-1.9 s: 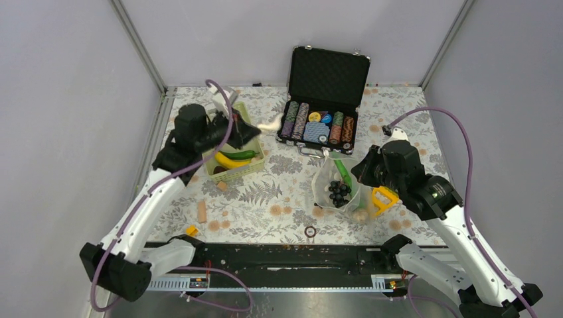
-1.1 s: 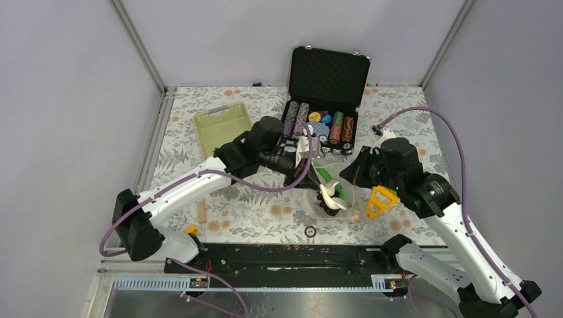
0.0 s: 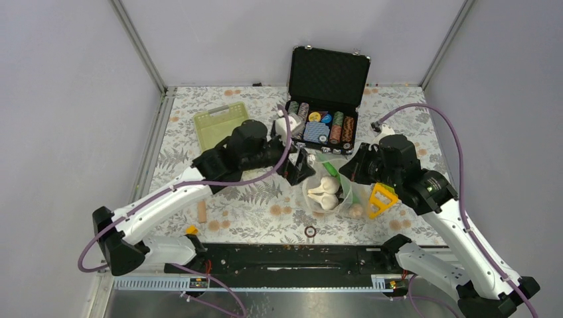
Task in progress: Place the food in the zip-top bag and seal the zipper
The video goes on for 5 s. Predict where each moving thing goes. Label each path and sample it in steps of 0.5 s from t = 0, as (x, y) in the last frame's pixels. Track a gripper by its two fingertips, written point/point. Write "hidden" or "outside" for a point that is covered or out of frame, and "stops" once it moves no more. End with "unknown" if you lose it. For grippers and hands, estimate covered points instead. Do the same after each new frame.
white garlic bulbs: (325, 191) (328, 191) (330, 191) (331, 191) (332, 191) (333, 191) (335, 191) (326, 192) (314, 191) (308, 189) (311, 186)
dark green chili pepper: hidden (236, 155) (235, 156) (235, 156) (235, 153) (233, 144) (228, 131) (255, 123) (300, 144) (314, 159) (313, 168)
clear zip-top bag: (334, 187) (337, 187) (338, 187) (339, 186) (340, 186) (341, 187) (343, 187) (335, 186) (323, 184) (318, 181) (322, 178)
black grape bunch: (333, 195) (336, 193) (337, 193) (339, 192) (340, 192) (341, 192) (343, 192) (334, 193) (323, 191) (318, 188) (319, 188)
bright green cucumber: (341, 181) (345, 182) (346, 181) (347, 181) (348, 181) (350, 181) (352, 182) (342, 181) (330, 180) (327, 179) (327, 176)
beige egg: (356, 212) (358, 213) (359, 214) (360, 214) (360, 214) (362, 214) (365, 214) (358, 210) (345, 207) (339, 204) (338, 201)
left gripper: (314, 174)/(304, 149) (246, 126)/(230, 101) (236, 147)/(236, 121) (227, 164)/(242, 140) (229, 157)/(238, 147) (227, 148)/(233, 140) (221, 135)/(227, 126) (252, 127)/(253, 118) (298, 144)/(299, 137) (311, 163)/(314, 155) (312, 177)/(315, 167)
right gripper: (340, 170)/(342, 173) (343, 169)/(346, 172) (345, 169)/(348, 172) (347, 169)/(350, 172) (350, 168)/(353, 172) (352, 168)/(355, 171) (352, 168)/(355, 171) (339, 165)/(342, 169) (328, 161)/(331, 164) (323, 159)/(325, 162) (322, 157)/(325, 161)

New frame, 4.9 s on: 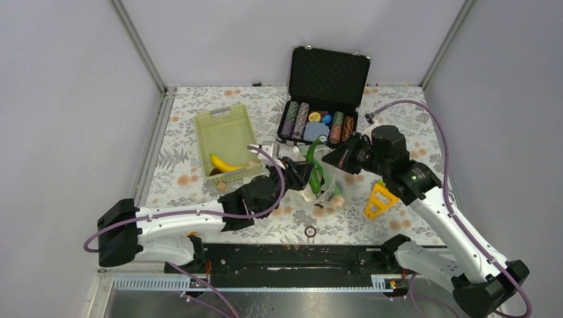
white garlic bulbs: (310, 188) (317, 182) (316, 184) (320, 188) (322, 190) (324, 192) (324, 192) (325, 192) (326, 192) (323, 190) (318, 189)
dark green chili pepper: (313, 167) (311, 172) (311, 177) (320, 181) (321, 184) (323, 187) (323, 187) (324, 186) (325, 186) (321, 184) (317, 183)
yellow banana: (225, 164) (225, 164) (225, 164) (225, 164) (225, 164) (226, 164) (231, 164) (235, 157) (235, 130) (277, 128) (310, 159)
clear zip-top bag: (320, 178) (325, 176) (325, 177) (328, 181) (330, 184) (332, 185) (332, 185) (332, 185) (333, 186) (331, 184) (326, 183)
black grape bunch: (318, 187) (320, 190) (321, 190) (327, 191) (329, 193) (331, 194) (331, 194) (332, 193) (333, 194) (330, 192) (326, 191)
bright green cucumber: (326, 177) (328, 174) (330, 175) (338, 179) (340, 181) (341, 183) (341, 183) (342, 183) (343, 183) (339, 180) (334, 179)
beige egg: (338, 201) (340, 199) (342, 202) (351, 206) (354, 207) (355, 208) (355, 208) (355, 209) (356, 210) (354, 205) (349, 206)
left gripper: (310, 173)/(313, 164) (319, 190)/(320, 174) (291, 178)/(290, 154) (241, 150)/(229, 127) (227, 162)/(241, 144) (225, 165)/(243, 145) (224, 170)/(240, 154) (225, 162)/(238, 149) (227, 136)/(234, 126) (273, 141)/(278, 129) (303, 170)/(311, 158)
right gripper: (322, 157)/(325, 161) (323, 156)/(325, 160) (325, 157)/(328, 161) (330, 162)/(333, 166) (334, 165)/(336, 168) (335, 168)/(338, 171) (336, 168)/(339, 171) (338, 167)/(341, 171) (339, 167)/(342, 170) (335, 163)/(338, 167) (330, 161)/(333, 165)

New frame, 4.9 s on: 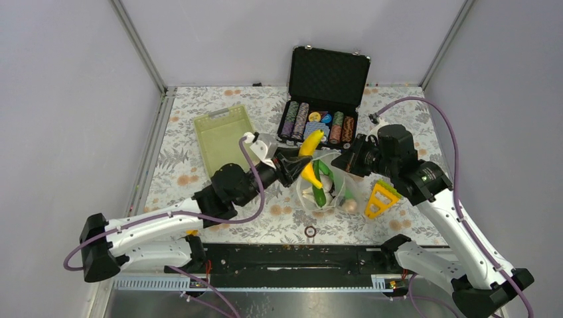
white garlic bulbs: (318, 189) (317, 186) (321, 181) (319, 179) (318, 179) (317, 183) (315, 186) (313, 184) (308, 173) (303, 166) (304, 171)
dark green chili pepper: (318, 184) (312, 181) (316, 178) (316, 174) (312, 174) (313, 178) (313, 182) (309, 177) (301, 159) (294, 146) (295, 153)
yellow banana: (309, 159) (316, 162) (317, 165) (306, 180) (275, 208) (237, 239) (221, 252) stops
clear zip-top bag: (326, 184) (324, 180) (326, 176) (326, 174) (324, 173) (324, 176) (323, 179) (321, 176) (315, 167) (308, 159) (304, 162)
bright green cucumber: (334, 179) (333, 177) (335, 173) (336, 171) (332, 170) (332, 172) (331, 174) (326, 171) (316, 159) (307, 151) (306, 157)
beige egg: (350, 206) (341, 204) (346, 199) (348, 198) (344, 197) (347, 194) (348, 196) (348, 197) hidden hidden hidden
left gripper: (303, 169)/(311, 157) (310, 176)/(318, 162) (311, 182)/(318, 167) (310, 175)/(296, 160) (308, 179)/(284, 165) (291, 177)/(270, 161) (298, 178)/(282, 161) (300, 171)/(295, 160) (288, 159)/(286, 147) (279, 149)/(278, 136) (273, 160)/(269, 140)

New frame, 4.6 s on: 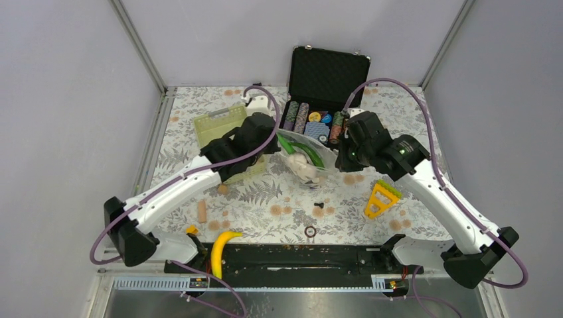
white garlic bulbs: (301, 167) (305, 173) (309, 178) (310, 180) (312, 181) (312, 182) (313, 184) (308, 183) (309, 183) (308, 182) (302, 180)
dark green chili pepper: (294, 148) (295, 155) (297, 162) (299, 163) (301, 165) (301, 167) (302, 169) (298, 161) (296, 160) (292, 158) (290, 161)
yellow banana: (221, 252) (221, 252) (221, 252) (222, 253) (227, 247) (256, 205) (285, 164) (283, 154) (288, 148) hidden (286, 168)
clear zip-top bag: (306, 158) (303, 164) (300, 170) (301, 173) (303, 175) (304, 177) (305, 178) (306, 173) (308, 172) (306, 172) (302, 172)
bright green cucumber: (308, 154) (306, 158) (305, 162) (308, 163) (310, 164) (311, 165) stops
left gripper: (279, 148)/(277, 136) (271, 165)/(266, 142) (257, 194)/(252, 162) (231, 225)/(245, 206) (216, 237)/(245, 232) (248, 204)/(265, 195) (280, 171)/(284, 159) (283, 165)/(282, 154) (295, 165)/(290, 152) (294, 168)/(284, 145) (262, 153)/(245, 127)
right gripper: (335, 162)/(338, 167) (331, 163)/(333, 167) (327, 166)/(330, 169) (329, 167)/(331, 171) (329, 168)/(332, 172) (327, 169)/(330, 173) (324, 170)/(327, 174) (315, 167)/(317, 170) (309, 164)/(312, 167) stops

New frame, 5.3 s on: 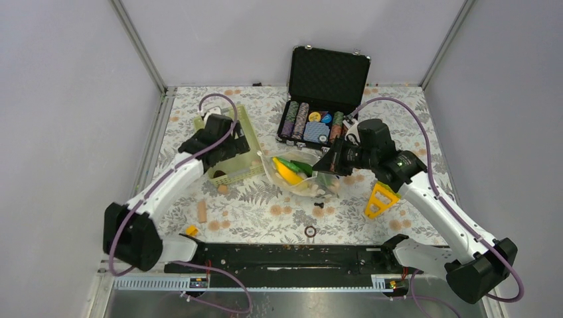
small pinkish onion: (256, 163) (256, 163) (255, 163) (251, 163) (249, 167) (247, 168) (246, 168) hidden hidden (242, 148) hidden
left gripper: (248, 149)/(238, 123) (250, 156)/(242, 128) (256, 159)/(248, 132) (258, 160)/(251, 133) (249, 158)/(244, 130) (242, 166)/(249, 151) (238, 171)/(253, 165) (238, 171)/(253, 167) (238, 171)/(251, 168) (238, 151)/(250, 147) (285, 170)/(296, 163)

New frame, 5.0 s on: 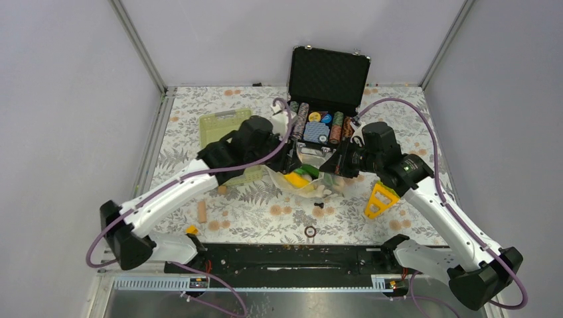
dark brown fig: hidden hidden (216, 176) (216, 176) (217, 176) (224, 175) (225, 173) (252, 170) (287, 166) hidden hidden
left gripper: (289, 172)/(300, 164) (293, 178)/(305, 163) (248, 152)/(240, 121) (221, 169)/(241, 150) (210, 177)/(241, 163) (214, 178)/(242, 166) (220, 178)/(239, 171) (248, 177)/(261, 170) (284, 177)/(292, 168) (298, 181)/(305, 163) (304, 186)/(310, 158)

